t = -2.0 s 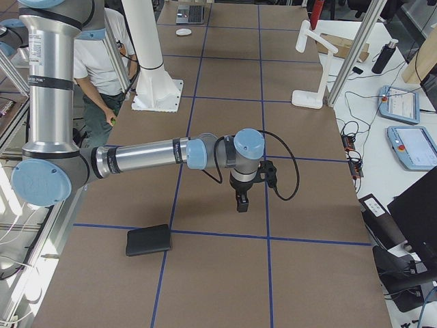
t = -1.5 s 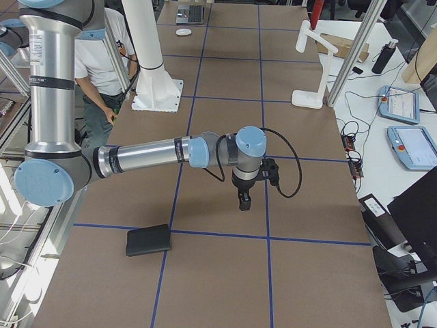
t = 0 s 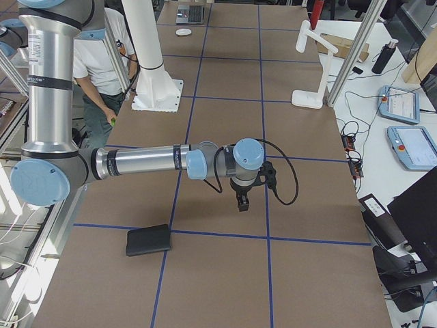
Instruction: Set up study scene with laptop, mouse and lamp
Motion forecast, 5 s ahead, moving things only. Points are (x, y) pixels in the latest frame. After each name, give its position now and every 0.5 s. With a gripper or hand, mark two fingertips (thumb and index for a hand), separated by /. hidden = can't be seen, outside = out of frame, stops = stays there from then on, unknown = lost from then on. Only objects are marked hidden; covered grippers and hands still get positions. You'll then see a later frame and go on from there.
grey laptop: (190, 13) (190, 13) (190, 13) (190, 13) (190, 13) (190, 13) (190, 13) (190, 13) (190, 13) (194, 12) (207, 10)
human hand on the right: (122, 47)/(118, 45) (122, 47)/(118, 45) (122, 47)/(118, 45) (122, 47)/(118, 45) (122, 47)/(118, 45) (122, 47)/(118, 45) (121, 53)/(118, 52) (120, 72)/(119, 73) (119, 90)/(119, 95) (115, 96)/(115, 102) (113, 96)/(112, 102)
robot's right gripper: (236, 184)/(241, 206) (238, 186)/(242, 208) (238, 190)/(244, 212) (238, 187)/(245, 209) (236, 183)/(243, 205) (233, 181)/(240, 202) (232, 180)/(239, 201) (232, 179)/(239, 200) (232, 179)/(239, 200) (232, 177)/(239, 198) (234, 172)/(241, 193)

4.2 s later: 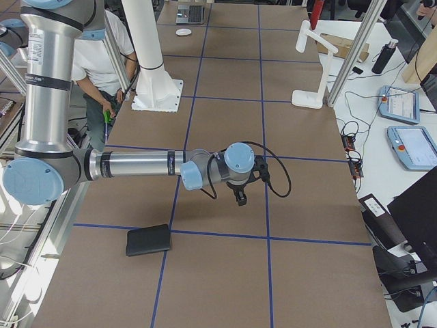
grey laptop: (190, 13) (196, 12) (215, 8) (234, 14) (252, 21) (244, 49) (245, 65) (248, 78) (251, 89) (257, 89) (262, 88)
human hand on the left: (113, 113)/(109, 118) (113, 113)/(108, 119) (114, 115)/(109, 121) (113, 117)/(109, 122) (112, 119)/(108, 124) stops
human hand on the right: (118, 98)/(119, 103) (112, 95)/(112, 101) (113, 97)/(112, 103) (103, 80)/(101, 86) (90, 60)/(86, 66) (112, 87)/(112, 93) (117, 92)/(117, 97) stops
robot's left gripper: outside outside outside outside outside (248, 8)/(249, 8) (246, 37)/(247, 37) (259, 52)/(260, 52) (267, 56)/(268, 56) (275, 54)/(276, 54) (277, 53)/(278, 53)
robot's right gripper: (232, 178)/(239, 199) (233, 174)/(240, 195) (235, 171)/(241, 193) (236, 173)/(242, 194) (237, 178)/(243, 199) (238, 181)/(243, 203) (238, 184)/(243, 206) stops

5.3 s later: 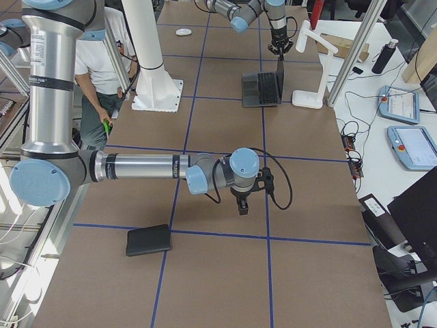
robot's left gripper: (277, 54)/(278, 54) (277, 54)/(278, 54) (271, 53)/(280, 51) (253, 40)/(266, 38) (236, 26)/(246, 28) (227, 19)/(232, 24) (228, 17)/(232, 22) (231, 15)/(234, 20) stops
robot's right gripper: (238, 187)/(241, 209) (238, 188)/(241, 210) (238, 187)/(242, 209) (238, 187)/(242, 209) (237, 186)/(242, 208) (227, 193)/(235, 214) (211, 221)/(225, 240) (196, 232)/(212, 250) (188, 225)/(201, 243) (179, 217)/(190, 235) (173, 214)/(184, 231)

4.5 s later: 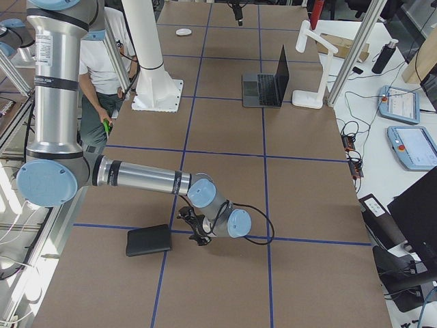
black mouse pad: (148, 240) (148, 240) (148, 240) (148, 240) (148, 240) (148, 240) (146, 240) (145, 240) (147, 239) (159, 229) (178, 215)
robot's right gripper: (179, 217)/(190, 236) (173, 214)/(184, 231) (166, 216)/(176, 233) (164, 219)/(175, 235) (159, 222)/(171, 238) (156, 223)/(168, 239) (152, 222)/(164, 238) (151, 224)/(159, 235) (155, 228)/(155, 228) (159, 216)/(159, 216) (181, 198)/(181, 198)

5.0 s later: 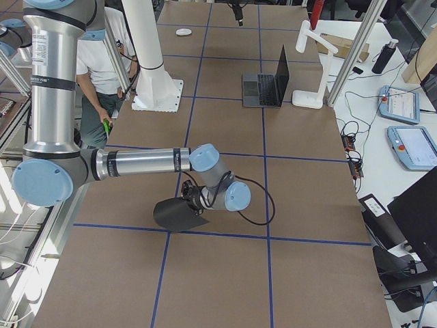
black mouse pad: (178, 215) (207, 194) (237, 173) (258, 155) (261, 144) (264, 133) (264, 130) (266, 128) stops
robot's right gripper: (181, 198)/(182, 198) (233, 177)/(233, 177) (255, 156)/(255, 156) (258, 135)/(258, 135) (264, 120)/(264, 120) (264, 113)/(265, 113) (265, 108)/(265, 108) (267, 103)/(267, 104) (272, 90)/(271, 104) (276, 92)/(275, 106) (272, 116)/(270, 127)

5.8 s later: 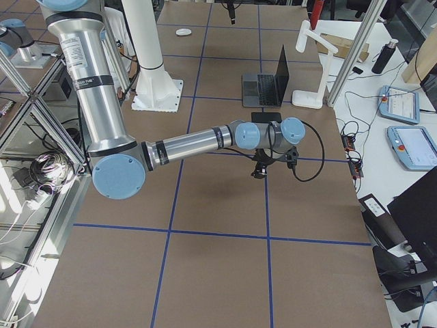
robot's left gripper: (226, 11)/(228, 17) (213, 8)/(214, 14) (202, 6)/(203, 12) (197, 6)/(199, 12) (195, 10)/(198, 16) (192, 17)/(195, 23) (186, 18)/(189, 25) (181, 21)/(184, 28) (179, 22)/(182, 29) stops
robot's right gripper: (254, 161)/(253, 174) (246, 165)/(247, 181) (247, 163)/(250, 180) (248, 160)/(251, 177) (249, 158)/(253, 175) (249, 157)/(253, 175) (249, 155)/(253, 173) stops

